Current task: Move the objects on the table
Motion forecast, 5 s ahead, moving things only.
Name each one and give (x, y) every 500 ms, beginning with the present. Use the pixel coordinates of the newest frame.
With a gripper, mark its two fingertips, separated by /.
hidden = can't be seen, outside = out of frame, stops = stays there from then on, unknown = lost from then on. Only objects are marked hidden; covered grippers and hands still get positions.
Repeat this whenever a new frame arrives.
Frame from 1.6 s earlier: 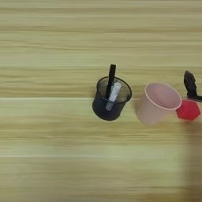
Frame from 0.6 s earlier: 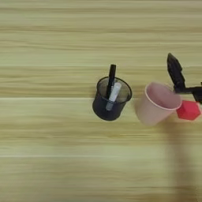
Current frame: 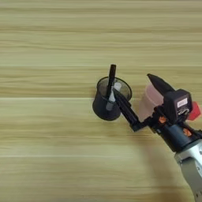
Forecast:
black mesh pen holder: (112, 98) (112, 98) (112, 98) (112, 98) (112, 98) (112, 98) (111, 98) (111, 98) (110, 98) (108, 98) (107, 98)
black marker: (110, 83) (110, 83) (110, 83) (110, 83) (110, 83) (110, 83) (110, 83) (109, 83) (109, 83) (107, 83) (105, 83)
white marker: (113, 96) (113, 96) (113, 96) (113, 96) (113, 96) (113, 96) (113, 96) (113, 96) (112, 96) (110, 96) (108, 96)
black robot gripper: (113, 89)/(148, 74) (108, 104)/(140, 90) (102, 119)/(132, 105) (104, 120)/(134, 109) (103, 121)/(131, 112) (100, 118)/(127, 111) (97, 116)/(124, 108) (95, 113)/(121, 105) (93, 111)/(118, 103) (90, 109)/(115, 101) (88, 108)/(112, 100)

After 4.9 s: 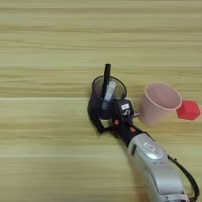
black mesh pen holder: (107, 98) (105, 101) (104, 104) (95, 109) (89, 105) (87, 105) (86, 106) (85, 108) stops
black marker: (105, 82) (104, 85) (103, 88) (94, 92) (89, 88) (83, 89) (83, 90) (84, 91) stops
white marker: (109, 95) (107, 99) (106, 102) (102, 97) (95, 93) (90, 92) (89, 93) (89, 95) stops
black robot gripper: (88, 107)/(113, 100) (87, 110)/(110, 102) (85, 113)/(108, 105) (76, 119)/(99, 110) (70, 115)/(93, 106) (70, 115)/(94, 105) (69, 119)/(94, 107) (71, 125)/(97, 111) (78, 131)/(104, 117) (91, 136)/(117, 123) (106, 136)/(135, 126)

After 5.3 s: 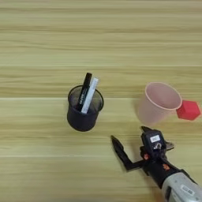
pink plastic cup: (158, 104) (158, 104) (158, 104) (158, 104) (158, 104) (158, 103) (157, 102) (155, 101) (154, 101) (154, 101) (148, 103)
black robot gripper: (111, 135)/(141, 127) (119, 135)/(150, 128) (128, 134)/(160, 128) (133, 126)/(164, 123) (129, 116)/(159, 115) (127, 110)/(158, 109) (128, 107)/(157, 107) (130, 107)/(155, 107) (131, 107)/(154, 107) (131, 107)/(153, 107) (125, 109)/(148, 108)

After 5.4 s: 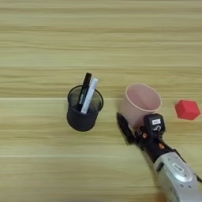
pink plastic cup: (140, 105) (136, 106) (134, 107) stops
black robot gripper: (118, 113)/(140, 110) (113, 114)/(138, 111) (109, 116)/(137, 111) (108, 117)/(139, 112) (112, 121)/(142, 116) (125, 131)/(157, 126) (149, 134)/(184, 132) (165, 131)/(200, 134) (169, 126)/(200, 130) (169, 120)/(200, 124) (170, 116)/(200, 120)

